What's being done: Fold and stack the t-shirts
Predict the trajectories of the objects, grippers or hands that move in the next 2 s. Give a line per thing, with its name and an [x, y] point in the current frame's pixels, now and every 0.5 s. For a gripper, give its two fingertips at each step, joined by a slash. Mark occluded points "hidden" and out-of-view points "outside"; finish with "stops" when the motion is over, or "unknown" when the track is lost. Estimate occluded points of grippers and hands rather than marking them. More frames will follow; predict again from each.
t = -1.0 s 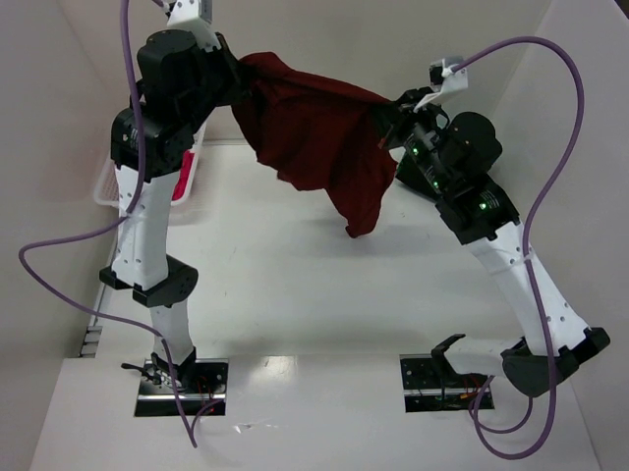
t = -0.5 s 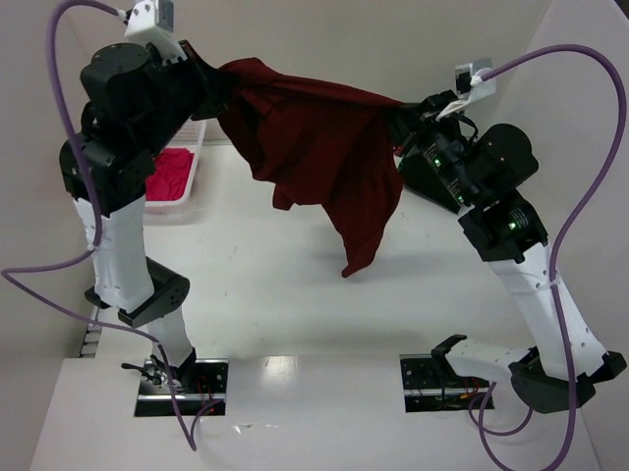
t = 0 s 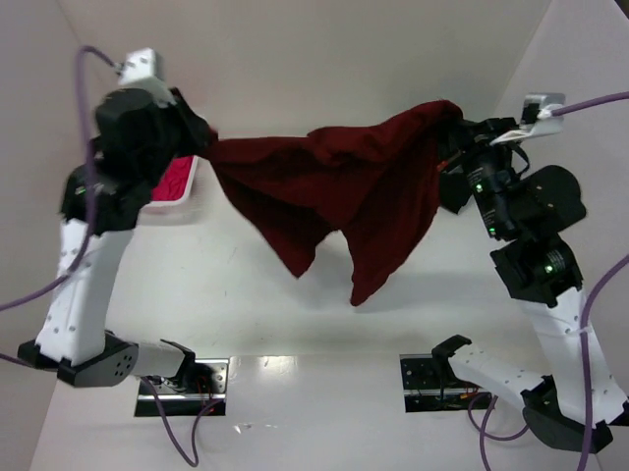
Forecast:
dark red t-shirt: [340, 190] [337, 254] [336, 251] stops
robot's left gripper: [198, 123]/[208, 121] [236, 194]/[246, 193] [236, 211]/[259, 206] [254, 206]/[272, 201] [265, 203]/[265, 203]
robot's right gripper: [434, 111]/[434, 111] [387, 177]/[387, 177] [384, 172]/[384, 172] [383, 169]/[383, 169] [382, 165]/[382, 165]

